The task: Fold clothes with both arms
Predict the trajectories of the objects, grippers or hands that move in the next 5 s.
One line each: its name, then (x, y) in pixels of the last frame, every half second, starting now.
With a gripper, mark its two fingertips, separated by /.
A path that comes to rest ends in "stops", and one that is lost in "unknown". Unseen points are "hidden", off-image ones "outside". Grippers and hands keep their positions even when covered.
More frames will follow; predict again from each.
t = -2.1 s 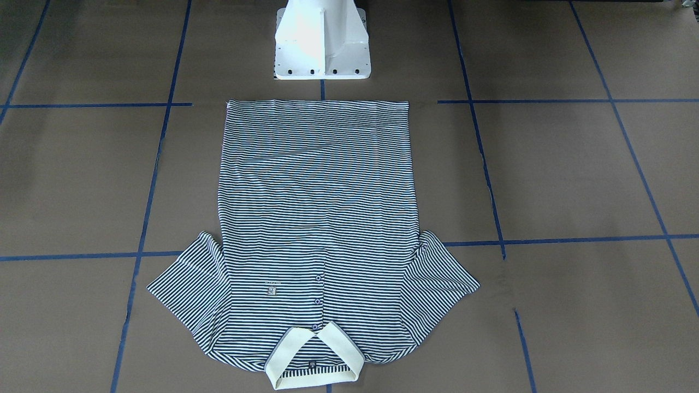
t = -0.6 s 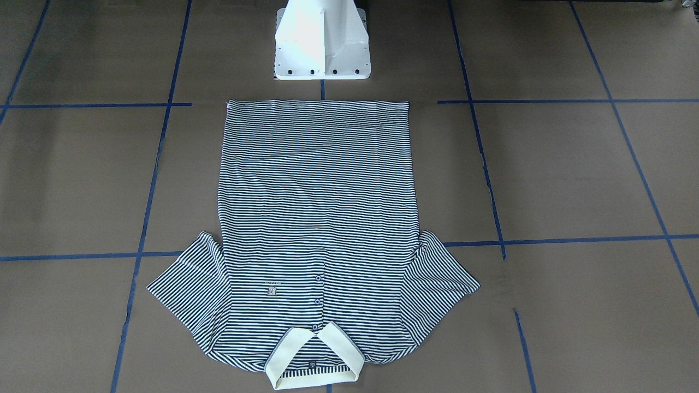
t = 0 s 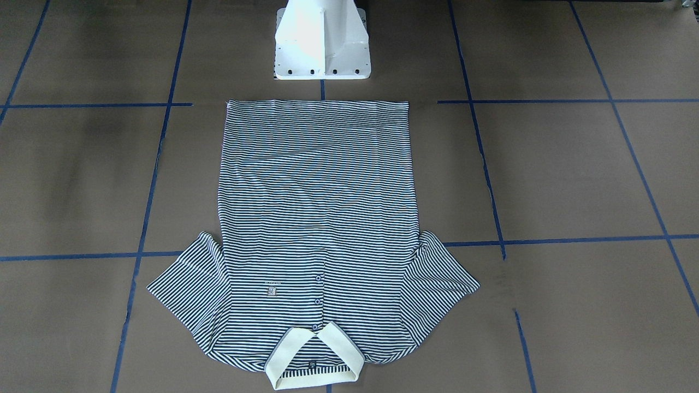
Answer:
robot's right gripper: outside (125, 268)/(81, 275) (163, 286)/(131, 288) (173, 287)/(145, 288) (170, 287)/(143, 288) (169, 286)/(147, 288) (167, 286)/(149, 287) (168, 284)/(167, 284) (208, 273)/(207, 273) (267, 273)/(266, 272) (292, 274)/(267, 269)

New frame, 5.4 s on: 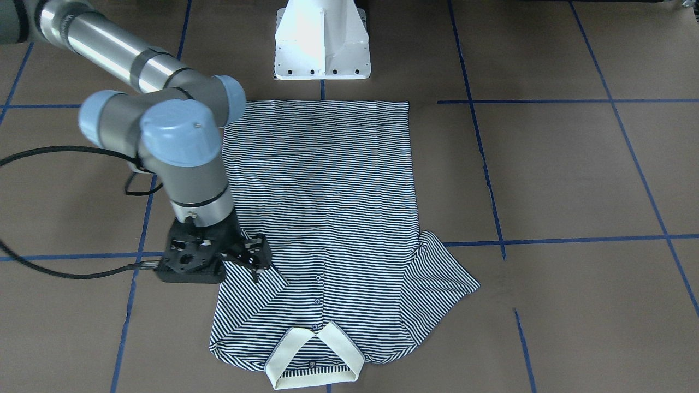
robot's left gripper: outside (689, 204)/(638, 185) (552, 245)/(524, 240) (502, 283)/(478, 283) (490, 291)/(468, 291) (480, 286)/(460, 286) (476, 286)/(465, 286) (468, 286)/(467, 286) (454, 283)/(453, 283) (424, 275)/(423, 275) (389, 272)/(388, 272)
robot's right gripper: (257, 279)/(208, 277) (92, 271)/(33, 285) outside outside outside outside outside outside outside stops

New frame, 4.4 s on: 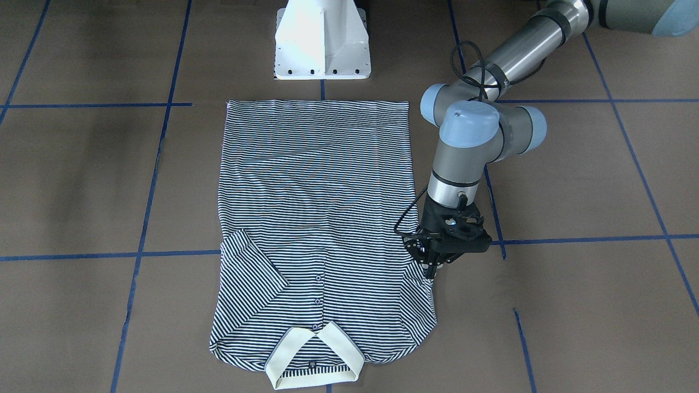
robot's left gripper: (430, 277)/(429, 277) (391, 270)/(390, 270) (383, 279)/(382, 279) (378, 265)/(346, 267) (395, 212)/(351, 207) (412, 167)/(372, 159) (419, 132)/(383, 125) (412, 116)/(390, 115) (412, 112)/(392, 111) stops
robot's right gripper: outside outside outside outside (106, 203)/(57, 210) (191, 134)/(151, 135) (219, 114)/(184, 113) (228, 105)/(193, 105) stops

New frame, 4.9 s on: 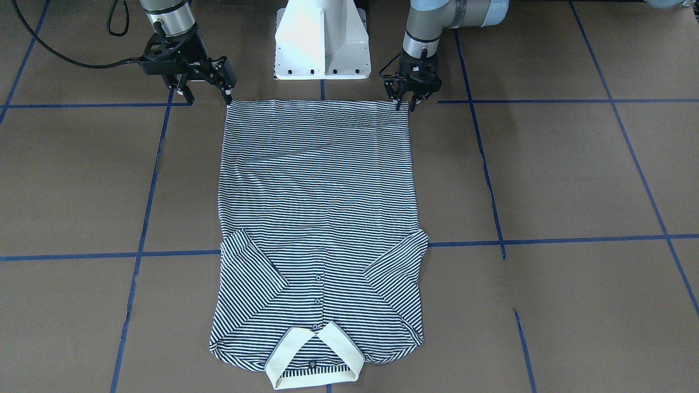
striped polo shirt: (318, 238) (318, 238) (318, 238) (318, 238) (318, 238) (318, 238) (318, 238) (317, 230) (313, 205) (310, 181) (309, 195)
robot's left gripper: (410, 111)/(396, 110) (404, 109)/(400, 109) (400, 108)/(399, 108) (396, 107)/(395, 107) (397, 112)/(397, 111) (398, 114)/(398, 114) (398, 113)/(397, 113) (397, 113)/(397, 113) (395, 103)/(394, 103) (390, 42)/(389, 42) (395, 41)/(394, 41)
robot's right gripper: (229, 104)/(194, 104) (229, 104)/(194, 104) (237, 102)/(207, 102) (242, 108)/(219, 107) (239, 113)/(218, 111) (240, 112)/(221, 110) (242, 107)/(226, 106) (236, 105)/(233, 105) (234, 94)/(233, 94) (211, 34)/(210, 34) (195, 27)/(194, 27)

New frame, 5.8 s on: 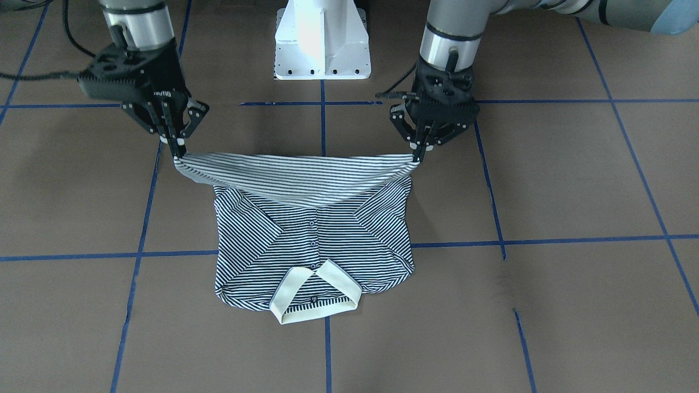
robot's left gripper: (418, 159)/(417, 158) (418, 213)/(417, 212) (425, 246)/(424, 246) (426, 250)/(425, 250) (430, 249)/(422, 248) (450, 213)/(410, 202) (420, 166)/(387, 159) (401, 158)/(384, 155) (402, 160)/(386, 158) (405, 165)/(390, 163) (402, 167)/(390, 166)
robot's right gripper: (181, 156)/(180, 156) (203, 234)/(202, 234) (211, 273)/(210, 273) (202, 280)/(201, 280) (203, 282)/(197, 281) (220, 273)/(179, 272) (215, 262)/(169, 264) stops

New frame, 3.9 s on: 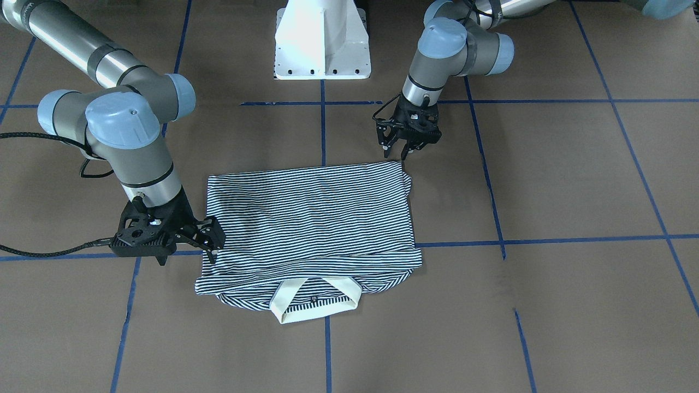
striped polo shirt: (311, 237) (311, 237) (311, 237) (321, 239) (341, 244) (367, 255) (409, 283) (414, 286) stops
robot's left gripper: (401, 159)/(385, 157) (406, 165)/(390, 163) (404, 167)/(390, 165) (396, 165)/(395, 165) (428, 188)/(428, 188) (492, 261)/(492, 261) (530, 343)/(528, 343) (558, 349)/(530, 343) (567, 336)/(517, 322) stops
robot's right gripper: (213, 261)/(167, 263) (213, 261)/(167, 263) (213, 261)/(167, 263) (213, 261)/(167, 263) (213, 262)/(166, 263) (213, 259)/(167, 260) (212, 251)/(166, 253) (250, 242)/(210, 240) (308, 267)/(284, 258) (336, 285)/(312, 275) (339, 291)/(315, 281)

